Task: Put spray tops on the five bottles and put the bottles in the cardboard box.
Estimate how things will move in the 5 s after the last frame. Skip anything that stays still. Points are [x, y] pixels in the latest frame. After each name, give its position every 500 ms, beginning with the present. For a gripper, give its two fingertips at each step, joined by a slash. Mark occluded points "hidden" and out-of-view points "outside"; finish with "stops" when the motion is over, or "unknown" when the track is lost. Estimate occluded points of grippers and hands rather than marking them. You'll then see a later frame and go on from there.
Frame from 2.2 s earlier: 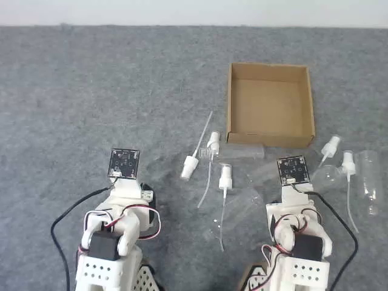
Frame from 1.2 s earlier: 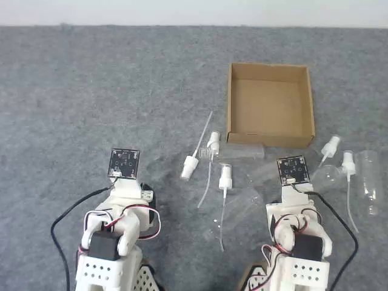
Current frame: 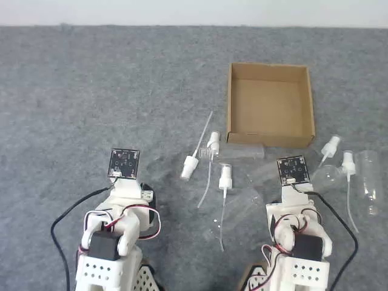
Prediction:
white spray top with tube: [349, 179] [349, 179] [349, 179] [349, 179] [350, 179] [350, 179] [355, 177] [362, 173] stops
clear plastic bottle: [369, 182] [369, 182] [369, 182] [369, 182] [370, 182] [371, 182] [374, 182] [379, 181] hidden hidden hidden
clear plastic bottle: [318, 186] [318, 186] [318, 186] [318, 186] [318, 185] [318, 184] hidden hidden [333, 184] stops
right gripper: [287, 209]/[295, 208] [287, 209]/[295, 208] [287, 209]/[295, 208] [287, 209]/[295, 208] [288, 207]/[296, 206] [288, 206]/[296, 205] [299, 202]/[307, 201] [317, 195]/[325, 196] [361, 177]/[369, 179] outside outside

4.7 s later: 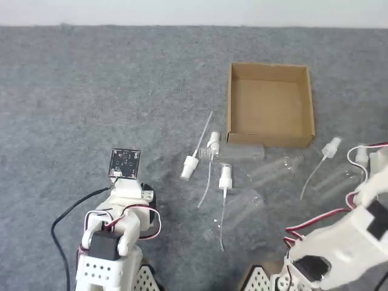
left gripper: [126, 205]/[135, 205] [126, 205]/[135, 205] [126, 205]/[135, 205] [126, 205]/[135, 205] [126, 205]/[135, 205] [126, 205]/[135, 205] [126, 205]/[135, 205] [126, 205]/[135, 205] [126, 205]/[135, 205] [126, 205]/[135, 205] [116, 194]/[123, 198]
right gripper: outside outside outside outside outside [372, 180]/[380, 183] [369, 187]/[376, 189] [367, 194]/[374, 196] [378, 195]/[386, 197] outside outside

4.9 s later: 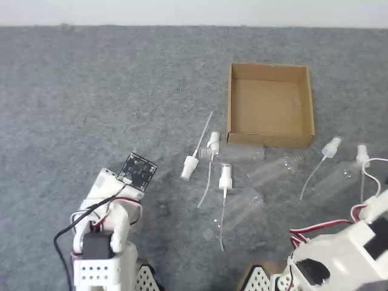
white spray top with tube: [194, 154] [194, 154] [194, 154] [185, 146] [174, 138] [169, 135] [153, 137] [128, 141] [110, 150] [121, 155] [136, 156]
left gripper: [117, 197]/[124, 201] [111, 183]/[118, 187] [156, 161]/[164, 164] [162, 156]/[169, 160] [151, 151]/[158, 155] [155, 136]/[162, 140] [148, 129]/[155, 133] [121, 132]/[128, 135] [103, 141]/[110, 143] [118, 145]/[125, 145] [130, 132]/[137, 132]

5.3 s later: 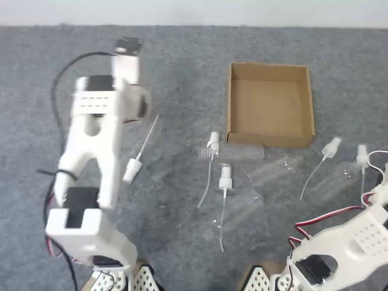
white spray top with tube: [138, 156] [138, 156] [166, 162] [193, 168] [191, 168] [181, 166] [152, 166] [152, 166] [152, 166] [152, 170] [153, 174]
left gripper: [129, 120]/[136, 121] [101, 169]/[108, 171] [129, 167]/[136, 170] [157, 165]/[164, 169] [172, 172]/[179, 177] [171, 170]/[179, 175] [139, 163]/[147, 165] [142, 167]/[153, 178] [162, 166]/[164, 183] [159, 165]/[164, 177] [155, 164]/[164, 170]

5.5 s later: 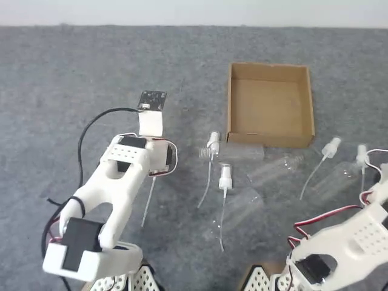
left gripper: [152, 162]/[164, 164] [153, 162]/[166, 164] [153, 162]/[166, 164] [153, 159]/[165, 161] [152, 153]/[163, 156] [149, 150]/[160, 153] [143, 152]/[154, 155] [138, 150]/[149, 153] [138, 148]/[149, 150] [138, 149]/[149, 152] [139, 156]/[150, 158]

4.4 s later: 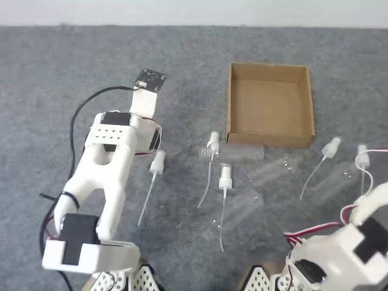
left gripper: [138, 148]/[149, 150] [139, 156]/[150, 158] [139, 156]/[150, 158] [139, 156]/[150, 158] [139, 156]/[150, 159] stops
right gripper: outside outside outside outside [355, 165]/[364, 167] [317, 197]/[325, 198] [311, 206]/[319, 206] stops

